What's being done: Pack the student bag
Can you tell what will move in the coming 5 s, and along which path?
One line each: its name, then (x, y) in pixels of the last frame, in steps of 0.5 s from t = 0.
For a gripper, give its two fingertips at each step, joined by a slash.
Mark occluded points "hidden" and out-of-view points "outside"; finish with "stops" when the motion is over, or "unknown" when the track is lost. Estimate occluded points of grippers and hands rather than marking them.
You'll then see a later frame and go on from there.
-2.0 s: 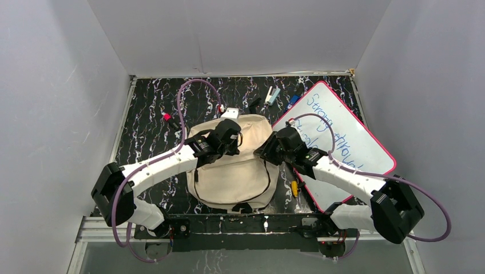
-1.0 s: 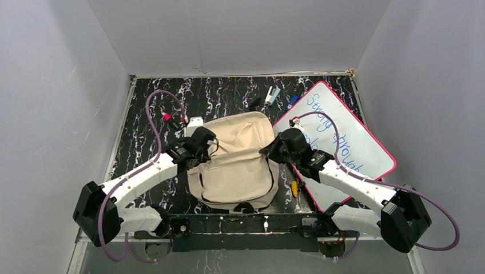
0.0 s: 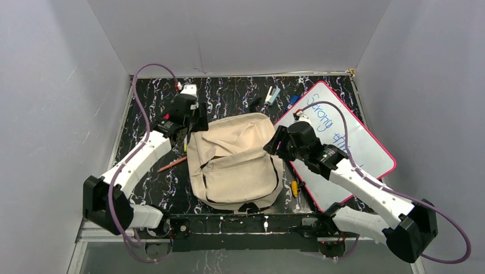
beige backpack: (235, 162) (235, 162) (235, 162) (236, 161) (233, 110) (232, 89) (238, 118) (238, 124) (238, 127) stops
robot's left gripper: (189, 123)/(204, 123) (208, 116)/(220, 123) (223, 122)/(231, 129) (228, 125)/(228, 125) (213, 82)/(213, 82) (191, 67)/(191, 67) (201, 108)/(201, 108) (203, 117)/(203, 117) (191, 116)/(202, 113) (214, 123)/(227, 124) (205, 128)/(218, 130)
robot's right gripper: (264, 147)/(276, 151) (272, 167)/(290, 178) (267, 179)/(282, 191) (270, 178)/(270, 178) (265, 119)/(265, 119) (273, 79)/(273, 79) (273, 91)/(273, 91) (269, 87)/(277, 88) (281, 80)/(301, 82) (260, 107)/(277, 107) (237, 119)/(253, 120)

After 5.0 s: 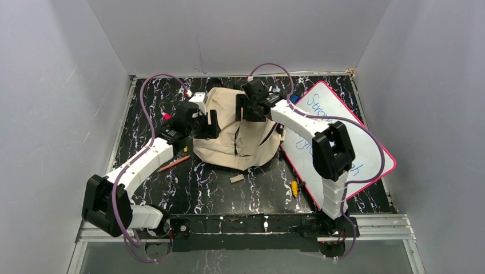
robot's left gripper: (205, 128)/(219, 129) (208, 131)/(221, 132) (229, 123)/(243, 129) (233, 123)/(245, 131) (230, 119)/(234, 121) (225, 119)/(225, 119) stops
robot's right gripper: (236, 119)/(252, 120) (251, 119)/(258, 119) (258, 124)/(258, 124) (258, 124)/(258, 124) (258, 125)/(258, 125) (257, 124)/(257, 124) (261, 120)/(266, 121) (283, 152)/(292, 154) (287, 185)/(298, 186) (289, 192)/(301, 194) (290, 192)/(300, 194)

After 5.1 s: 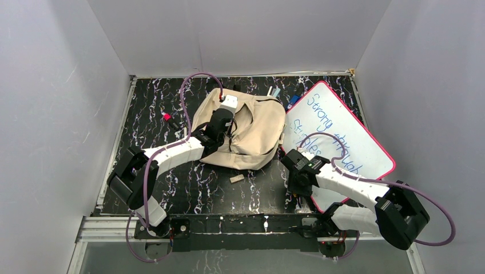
small yellow marker: (294, 188) hidden (290, 181) (271, 157) (253, 126) (240, 123) (236, 120) (232, 118) stops
robot's right gripper: (290, 193)/(300, 195) (291, 192)/(298, 194) (291, 189)/(295, 190) (270, 167)/(274, 167) (249, 132)/(252, 133) (234, 121)/(242, 123) (244, 132)/(253, 133) (245, 178)/(247, 168) (234, 182)/(230, 169) (236, 189)/(231, 177) (233, 183)/(232, 179)

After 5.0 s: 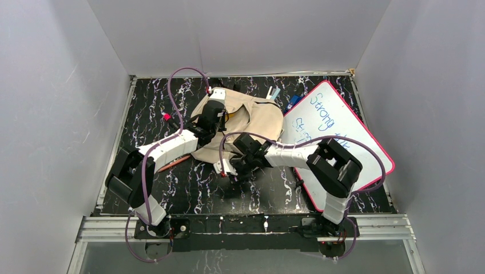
robot's left gripper: (220, 119)/(220, 119) (219, 119)/(219, 119) (219, 119)/(219, 119) (219, 119)/(219, 119) (220, 119)/(220, 119) (219, 119)/(219, 119) (220, 119)/(220, 119) (220, 119)/(220, 119) (215, 114)/(223, 115) (184, 125)/(193, 122) (162, 129)/(173, 123)
robot's right gripper: (233, 183)/(231, 179) (233, 180)/(233, 175) (242, 127)/(246, 126) (238, 117)/(242, 118) (231, 116)/(237, 118) (236, 109)/(244, 111) (245, 116)/(260, 119) (246, 122)/(249, 123) (252, 116)/(252, 116) (251, 115)/(255, 115) (255, 121)/(265, 121)

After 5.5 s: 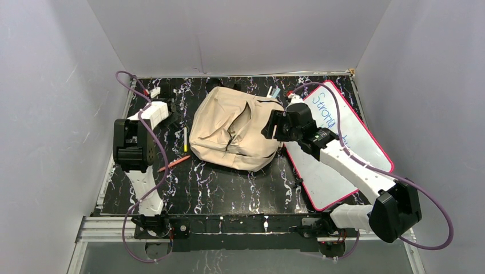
black highlighter with pink cap: hidden hidden (177, 101) (223, 132) (245, 141) (248, 140) (252, 139) (259, 141) (265, 144) stops
robot's left gripper: (165, 126)/(175, 119) (171, 126)/(173, 124) (169, 113)/(173, 111) (229, 139)/(232, 140) (244, 145)/(248, 146) (248, 141)/(251, 142) (250, 143)/(253, 143) (239, 136)/(251, 138) (224, 126)/(238, 130) (223, 120)/(230, 124) (222, 117)/(222, 117)
robot's right gripper: (262, 131)/(276, 132) (268, 136)/(283, 139) (265, 141)/(284, 143) (251, 121)/(259, 125) (250, 127)/(256, 132) (250, 133)/(256, 138) (251, 135)/(254, 137) (261, 137)/(262, 138) (266, 141)/(268, 142) stops

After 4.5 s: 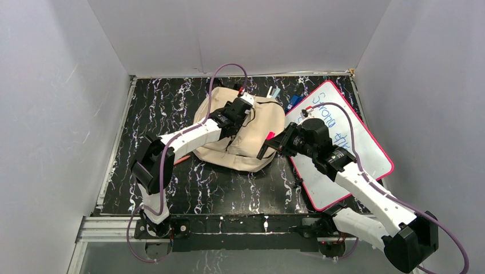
black highlighter with pink cap: (266, 146) (263, 145) (252, 121) (243, 112) (235, 116) (237, 118) stops
robot's left gripper: (223, 120)/(230, 124) (222, 117)/(222, 117) (225, 115)/(225, 115) (226, 115)/(226, 115) (225, 113)/(225, 113) (225, 114)/(225, 114) (221, 112)/(229, 114) (176, 125)/(186, 123) (169, 144)/(181, 139) (174, 139)/(186, 135) (175, 137)/(186, 134)
robot's right gripper: (267, 142)/(268, 143) (265, 142)/(266, 143) (255, 118)/(256, 119) (245, 108)/(247, 109) (232, 114)/(233, 115) (233, 112)/(241, 115) (252, 110)/(263, 111) (267, 132)/(278, 132) (265, 144)/(275, 145) (266, 152)/(276, 153) (266, 153)/(276, 154)

